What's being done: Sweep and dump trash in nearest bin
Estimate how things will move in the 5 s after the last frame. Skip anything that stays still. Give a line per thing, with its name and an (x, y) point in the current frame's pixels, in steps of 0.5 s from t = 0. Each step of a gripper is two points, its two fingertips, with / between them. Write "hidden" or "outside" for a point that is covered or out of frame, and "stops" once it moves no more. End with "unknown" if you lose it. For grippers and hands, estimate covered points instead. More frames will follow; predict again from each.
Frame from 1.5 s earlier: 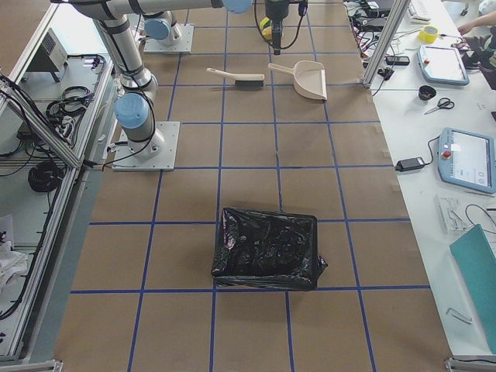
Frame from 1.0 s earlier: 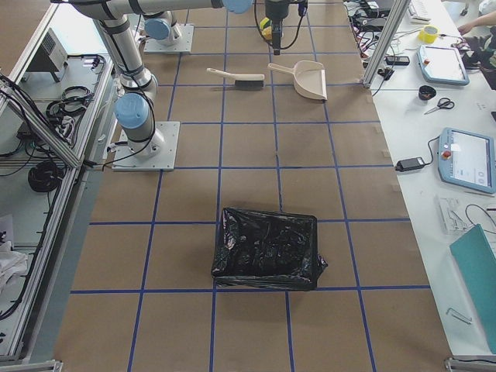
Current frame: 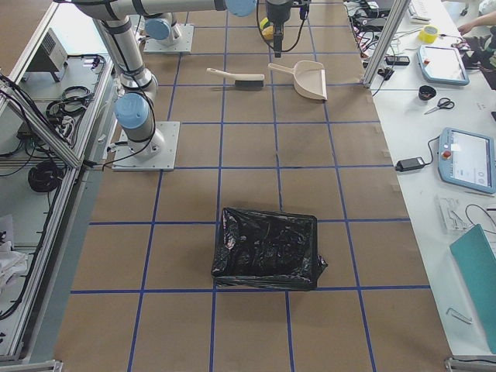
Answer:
robot's left gripper: outside outside outside outside outside/(266, 3) (277, 6)/(277, 15) (291, 22)/(291, 32) (296, 44)/(297, 55) (286, 60)/(286, 70) (280, 65)/(280, 74) (278, 69)/(277, 75)
robot's right gripper: (279, 41)/(278, 58) (279, 41)/(278, 58) (279, 42)/(278, 58) (278, 42)/(277, 58) (278, 41)/(277, 58) (260, 45)/(260, 61) (234, 51)/(234, 65) (226, 60)/(226, 73) (222, 68)/(222, 79) (220, 71)/(219, 81) (218, 74)/(218, 80)

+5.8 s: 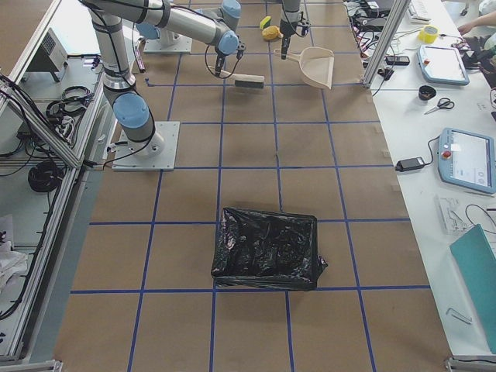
beige hand brush: (242, 79) (245, 77) (249, 75) (251, 69) (253, 63) (256, 55) (259, 46) (261, 41) (262, 39) stops
beige dustpan: (314, 65) (314, 52) (313, 40) (303, 26) (289, 11) (282, 7) (276, 3) (273, 3) (274, 5) (274, 8) (274, 10)
robot's left gripper: (283, 59)/(282, 62) (288, 37)/(286, 40) (288, 21)/(285, 24) (285, 7)/(281, 8) outside outside outside outside outside stops
robot's right gripper: (218, 73)/(217, 77) (222, 71)/(220, 74) (228, 65)/(225, 67) (233, 53)/(230, 56) (234, 49)/(231, 52) (238, 46)/(235, 48) (241, 34)/(238, 37) (241, 28)/(238, 30) stops

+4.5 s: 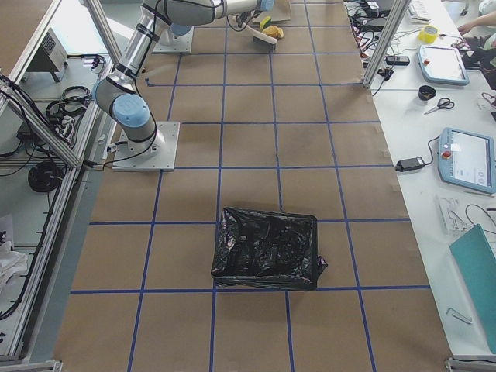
beige hand brush: (262, 38) (263, 36) (265, 31) (266, 25) (267, 22) (267, 22) (268, 22) (270, 35) (266, 51) (256, 64) (249, 72)
yellow-green sponge: (265, 22) (265, 22) (264, 19) (262, 16) (261, 14) (261, 13) (260, 12) (263, 12) (263, 11) (259, 8) hidden
yellow-brown bread-like trash: (272, 33) (273, 32) (274, 27) (275, 21) (275, 17) (274, 15) (272, 12) (275, 13) (275, 11) (272, 6) hidden
robot's right gripper: (243, 26)/(240, 29) (243, 26)/(241, 29) (244, 24)/(242, 27) (243, 24)/(243, 28) (243, 22)/(245, 26) (244, 22)/(245, 26) (246, 24)/(247, 28) (250, 34)/(250, 37) (237, 53)/(237, 57) (226, 63)/(225, 66) (221, 66)/(220, 70)

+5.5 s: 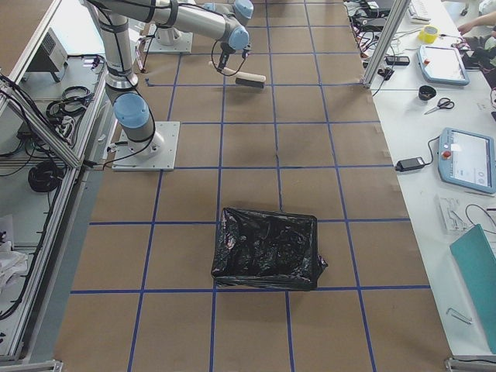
robot's right gripper: (219, 69)/(218, 72) (221, 70)/(220, 73) (222, 70)/(221, 73) (224, 69)/(223, 73) (226, 68)/(224, 73) (239, 53)/(238, 59) (250, 19)/(250, 26) (238, 13)/(237, 26) (249, 15)/(250, 27) (262, 29)/(265, 42) (266, 39)/(270, 53)

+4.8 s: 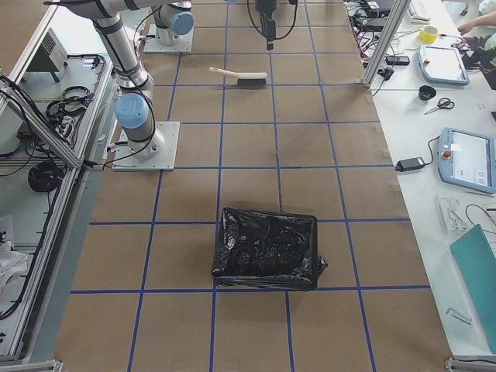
beige dustpan: hidden hidden (316, 2) (317, 7) (317, 19) (315, 37) (316, 55) (314, 65) (313, 76) (311, 79) (310, 82)
robot's left gripper: outside outside outside outside (286, 5)/(285, 9) (282, 24)/(282, 27) (285, 42)/(284, 45) (285, 56)/(285, 60) (285, 63)/(284, 67) stops

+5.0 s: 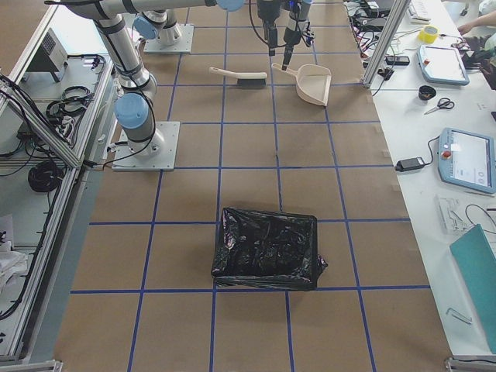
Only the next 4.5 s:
robot's left gripper: (284, 65)/(283, 70) (286, 56)/(285, 66) (288, 34)/(287, 45) (283, 14)/(284, 26) outside/(273, 11) outside outside stops

